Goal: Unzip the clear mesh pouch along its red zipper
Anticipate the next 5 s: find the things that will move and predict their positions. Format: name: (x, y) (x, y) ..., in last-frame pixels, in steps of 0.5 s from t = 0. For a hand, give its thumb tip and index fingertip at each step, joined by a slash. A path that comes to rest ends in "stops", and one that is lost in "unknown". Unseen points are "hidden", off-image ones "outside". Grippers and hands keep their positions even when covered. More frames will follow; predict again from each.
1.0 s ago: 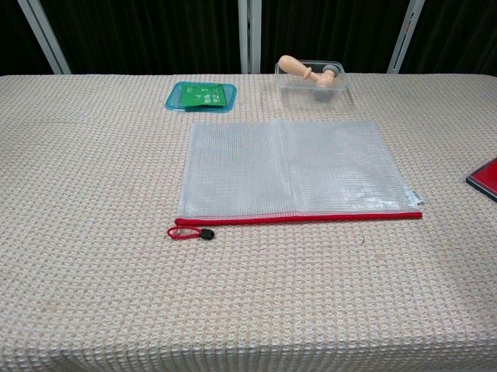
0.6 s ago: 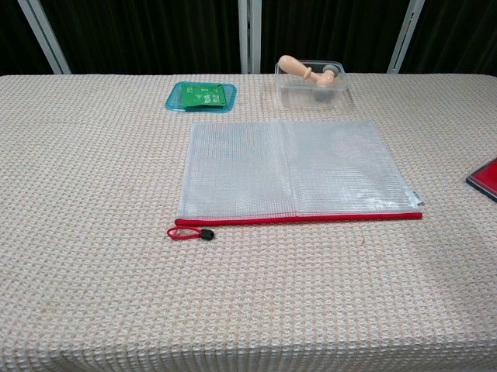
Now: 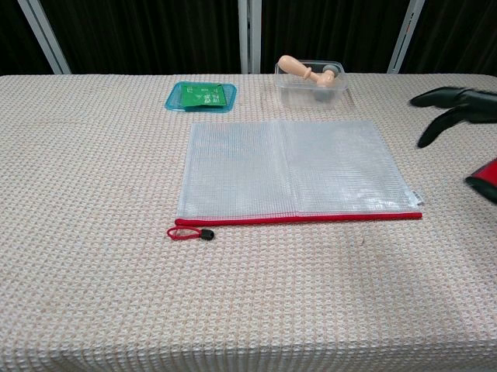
clear mesh pouch with red zipper: (291, 172) (291, 172) (291, 172) (291, 172) (291, 172) (291, 172) (291, 172) (291, 172) (287, 173) (274, 172) (268, 170)
right robot hand: (467, 180)/(420, 146) (274, 248)/(240, 229) (243, 246)/(216, 229) (200, 269)/(169, 250) (182, 264)/(150, 251) (164, 262)/(138, 252) (153, 261)/(138, 255) (148, 252)/(141, 251) (138, 229)/(132, 230) (123, 187)/(117, 188) (117, 150)/(110, 149)

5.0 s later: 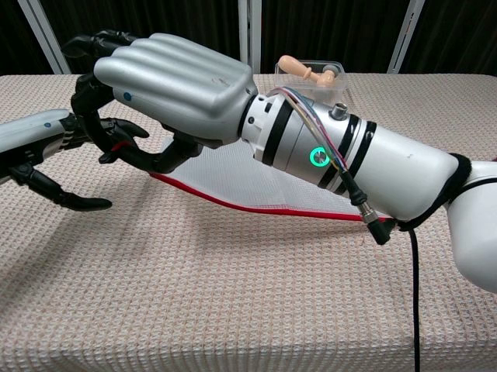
clear mesh pouch with red zipper: (268, 170) (268, 169) (267, 168) (262, 165) (248, 165) (241, 164) (238, 165) (232, 163) (219, 156) (207, 147) (213, 146)
left robot hand: (110, 205)/(138, 153) (155, 205)/(178, 165) (168, 191)/(175, 169) (167, 177)/(168, 159) (153, 174)/(153, 155) (147, 167)/(145, 150) (137, 153)/(138, 144) (126, 141)/(130, 136) (111, 129)/(114, 128) (96, 125)/(99, 124) (94, 137)/(98, 131)
right robot hand: (117, 150)/(110, 149) (116, 146)/(108, 145) (116, 140)/(108, 139) (122, 143)/(114, 139) (155, 148)/(148, 147) (171, 147)/(164, 149) (179, 152)/(172, 153) (193, 157)/(186, 157) (238, 165)/(231, 164) (318, 172)/(312, 172) (405, 180)/(396, 174)

